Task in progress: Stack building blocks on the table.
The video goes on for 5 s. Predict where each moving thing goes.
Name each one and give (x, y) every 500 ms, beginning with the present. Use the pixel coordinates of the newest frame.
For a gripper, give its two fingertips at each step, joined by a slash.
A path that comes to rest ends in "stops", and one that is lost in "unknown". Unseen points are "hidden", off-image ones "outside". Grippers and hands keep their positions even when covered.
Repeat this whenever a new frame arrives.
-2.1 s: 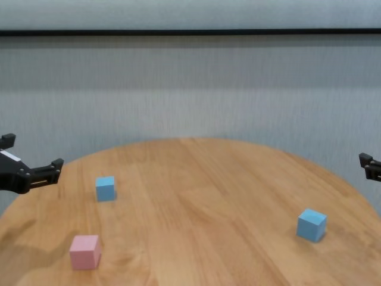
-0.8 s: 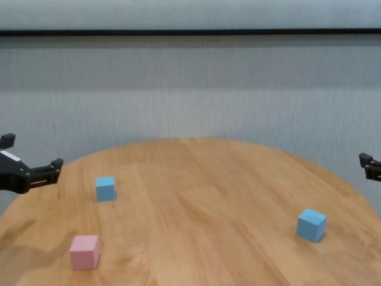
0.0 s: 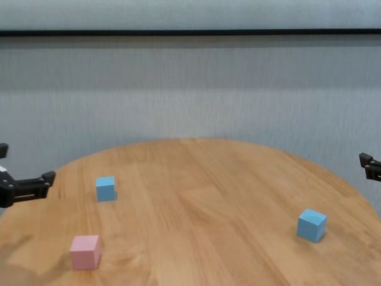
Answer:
robot's left gripper: (9, 139)/(52, 166) (29, 147)/(66, 174) (41, 163)/(73, 191) (61, 176)/(90, 207) (75, 187)/(101, 219) (75, 197)/(100, 230) (75, 201)/(100, 233) (76, 201)/(102, 232) (76, 206)/(103, 234) (77, 211)/(104, 239) (78, 214)/(105, 242)

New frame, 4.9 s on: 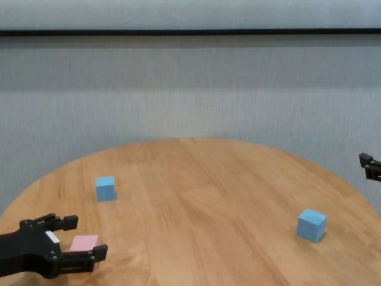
pink cube: (85, 252) (85, 252) (85, 252) (85, 252) (86, 253) (88, 244) (100, 221) (138, 202) (161, 213) (173, 216) (185, 219)
robot's left gripper: (78, 213)/(105, 241) (76, 217)/(103, 245) (77, 221)/(103, 250) (80, 225)/(105, 254) (84, 229)/(103, 251) (84, 226)/(99, 242) (101, 196)/(117, 212) (136, 181)/(151, 198) (162, 187)/(176, 204) (177, 189)/(192, 206) (183, 197)/(198, 214)

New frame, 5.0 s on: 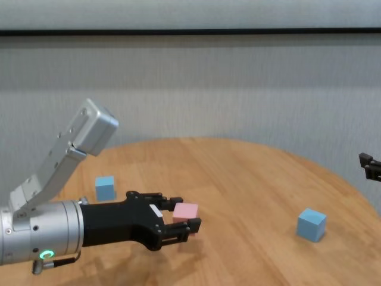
pink cube: (185, 219) (185, 225) (185, 231) (185, 237) stops
robot's left gripper: (183, 197)/(198, 214) (183, 206)/(199, 223) (181, 211)/(197, 227) (175, 204)/(196, 225) (146, 165)/(175, 188) (107, 136)/(139, 159) (100, 136)/(132, 160) (102, 137)/(134, 160) stops
robot's right gripper: (358, 156)/outside (358, 156)/outside (358, 156)/outside (358, 156)/outside (358, 156)/outside (358, 155)/outside (355, 144)/outside (339, 142)/outside (315, 158)/(354, 149) (301, 171)/(338, 158) (303, 186)/(338, 168)

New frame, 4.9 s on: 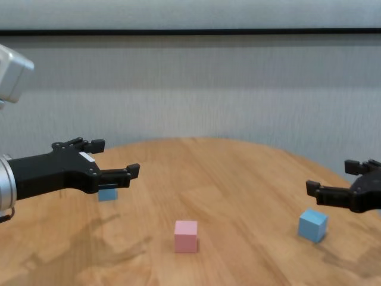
robot's right gripper: (302, 183)/(337, 167) (305, 193)/(337, 173) (308, 196)/(338, 173) (310, 198)/(338, 174) (308, 207)/(335, 182) (303, 216)/(330, 190) (297, 220)/(324, 194) (294, 221)/(322, 196) (291, 225)/(318, 198) (290, 227)/(317, 200) (291, 228)/(318, 202)

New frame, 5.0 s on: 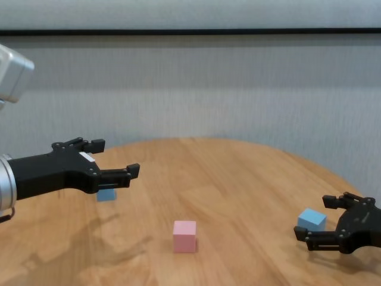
blue cube: (312, 225) (312, 225) (312, 225) (312, 224) (312, 223) (311, 220) (308, 208) (274, 176) (233, 181) (207, 193) (199, 206)
robot's right gripper: (291, 228)/(318, 202) (291, 231)/(318, 205) (292, 230)/(318, 204) (295, 228)/(318, 206) (302, 228)/(316, 214) (304, 225)/(315, 215) (297, 209)/(307, 199) (266, 182)/(277, 174) (226, 186)/(237, 176) (200, 200)/(212, 189) (191, 212)/(203, 201)

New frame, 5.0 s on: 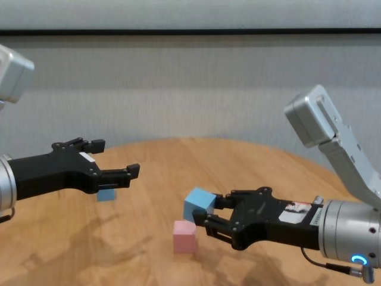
blue cube: (199, 206) (195, 214) (193, 213) (193, 214) (191, 216) (189, 216) (190, 219) (190, 222) stops
robot's right gripper: (191, 212)/(203, 201) (187, 219)/(199, 207) (185, 219)/(197, 208) (184, 220)/(196, 209) (183, 222)/(195, 210) (181, 222)/(193, 211) (180, 223)/(194, 210) (180, 220)/(202, 198) (192, 189)/(223, 165) (237, 161)/(270, 143) (264, 165)/(298, 148)

